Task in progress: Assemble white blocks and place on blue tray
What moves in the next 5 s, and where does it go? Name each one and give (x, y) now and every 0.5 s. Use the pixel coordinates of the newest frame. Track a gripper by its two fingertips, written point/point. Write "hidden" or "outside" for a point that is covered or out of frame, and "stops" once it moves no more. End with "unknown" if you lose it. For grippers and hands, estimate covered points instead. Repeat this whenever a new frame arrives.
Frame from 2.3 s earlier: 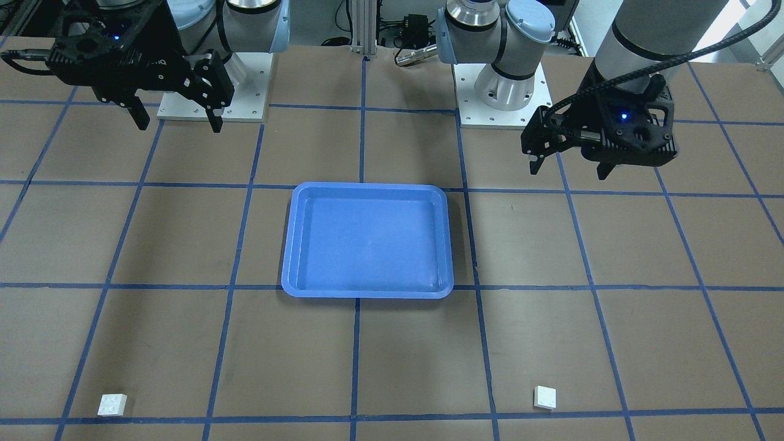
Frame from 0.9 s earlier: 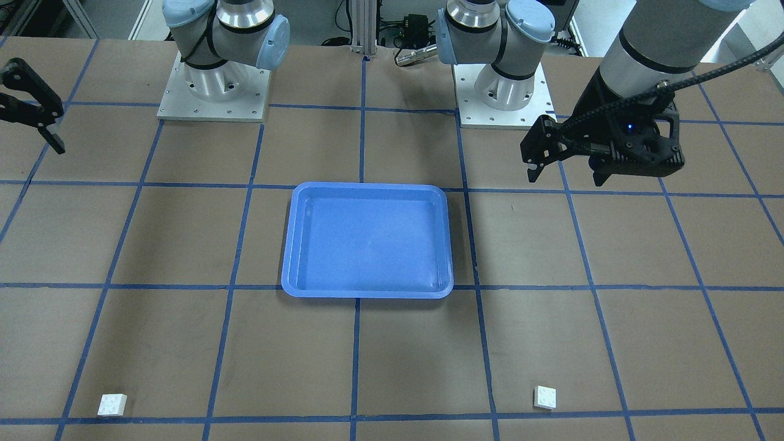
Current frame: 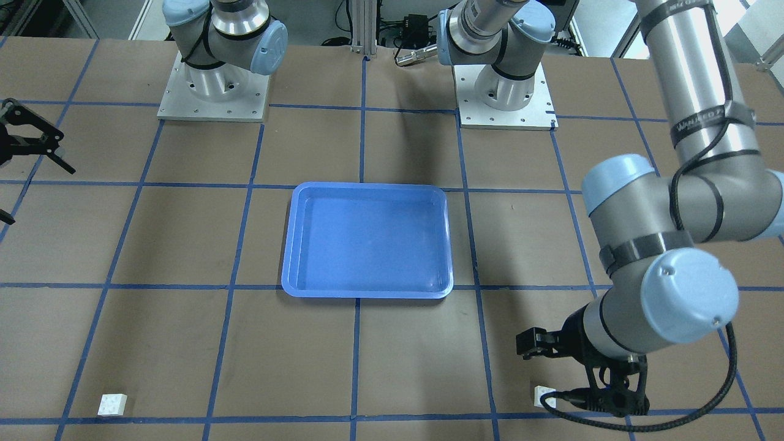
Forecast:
white block: (113, 404) (113, 404) (113, 404) (113, 404) (113, 404) (113, 404) (113, 404) (113, 404) (113, 404) (113, 402) (125, 386)
white block: (545, 397) (545, 397) (545, 397) (545, 397) (519, 370) (473, 320) (439, 290) (408, 264) (378, 238) stops
robot's left gripper: (583, 358)/(529, 353) (571, 405)/(521, 397) (566, 412)/(522, 403) (551, 407)/(532, 403) (543, 394)/(524, 391) (485, 330)/(466, 329) (421, 272)/(403, 272) (389, 258)/(372, 259) (379, 247)/(363, 248) (385, 243)/(361, 244) (396, 249)/(363, 251)
robot's right gripper: (67, 174)/(10, 219) (87, 213)/(39, 255) (66, 277)/(25, 322) (46, 329)/(22, 386) (67, 361)/(52, 419) (96, 362)/(82, 418) (111, 360)/(98, 415) (114, 368)/(101, 419) (114, 374)/(102, 423) (119, 382)/(110, 416) (117, 389)/(111, 410)

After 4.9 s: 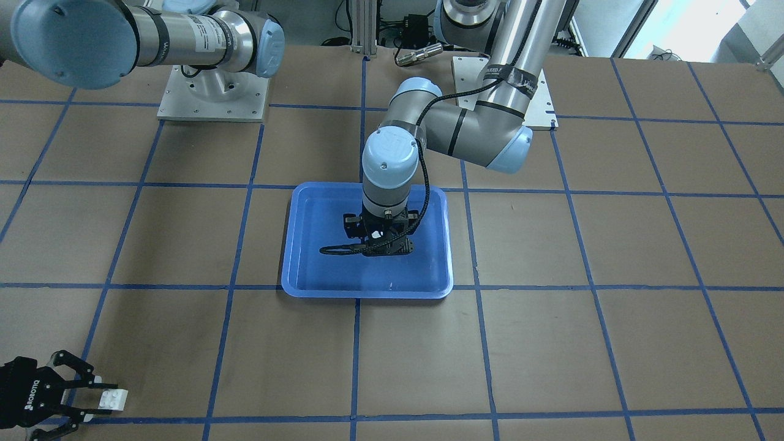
white block: (113, 399) (171, 340) (230, 280) (286, 241) (340, 210) (345, 218) (349, 225) (353, 229) (356, 234) (360, 236) (363, 234)
robot's left gripper: (391, 246)/(360, 248) (419, 253)/(381, 256) (416, 245)/(394, 247) (397, 243)/(397, 243) (392, 241)/(392, 241) (392, 241)/(391, 241) (391, 242)/(391, 242) (391, 243)/(390, 243) (389, 244)/(389, 244) stops
robot's right gripper: (117, 389)/(111, 410) (147, 361)/(144, 383) (225, 278)/(227, 297) (291, 225)/(293, 242) (341, 202)/(343, 217) (349, 208)/(350, 223) (351, 221)/(350, 236) (354, 227)/(353, 242) (359, 227)/(358, 242) (362, 226)/(362, 241) (366, 225)/(366, 239)

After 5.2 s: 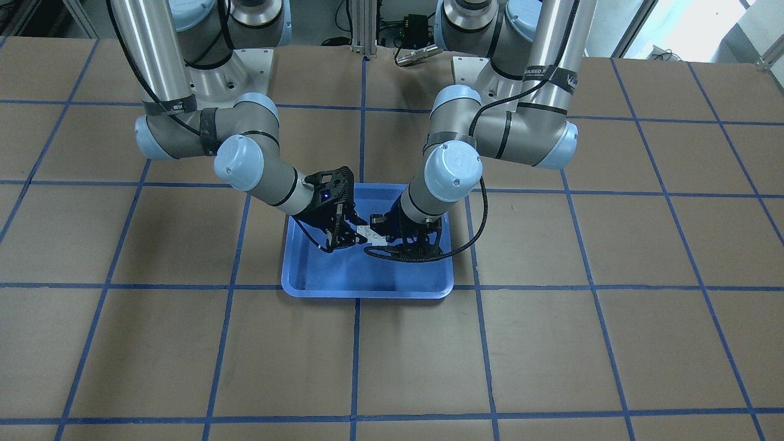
robot's left gripper: (384, 245)/(384, 245) (385, 245)/(384, 245) (385, 245)/(384, 245) (385, 245)/(385, 245) (387, 246)/(387, 246) (390, 247)/(389, 247) (388, 247)/(388, 247) (386, 247)/(386, 247) (386, 250)/(386, 250) (425, 266)/(425, 266) (537, 247)/(518, 246)
robot's right gripper: (366, 225)/(366, 240) (364, 220)/(363, 246) (359, 211)/(356, 248) (345, 192)/(336, 233) (310, 163)/(293, 210) (270, 127)/(232, 173) (245, 98)/(187, 132) (240, 107)/(171, 123) (229, 136)/(158, 141) (225, 149)/(158, 152) (219, 157)/(151, 159)

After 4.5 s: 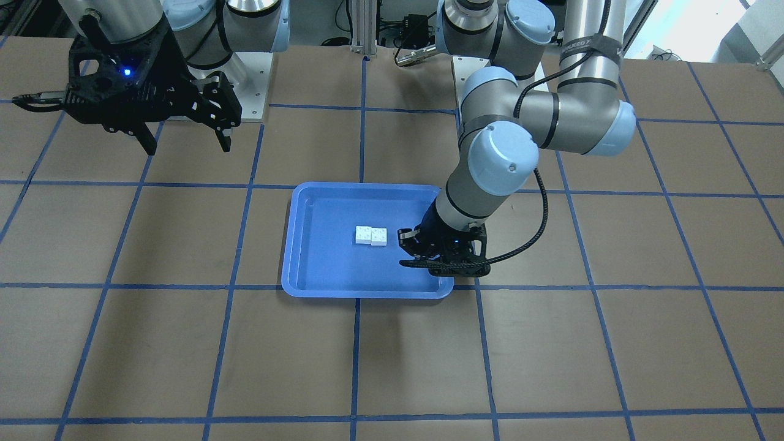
robot's left gripper: (419, 265)/(418, 265) (529, 250)/(514, 250) (592, 184)/(531, 182) (592, 169)/(530, 166) (590, 160)/(528, 157) (591, 157)/(528, 153) (593, 158)/(531, 155) (589, 161)/(527, 156) stops
robot's right gripper: (225, 148)/(158, 151) (220, 157)/(152, 159) (213, 154)/(144, 152) (211, 153)/(142, 150) (215, 149)/(146, 146) stops

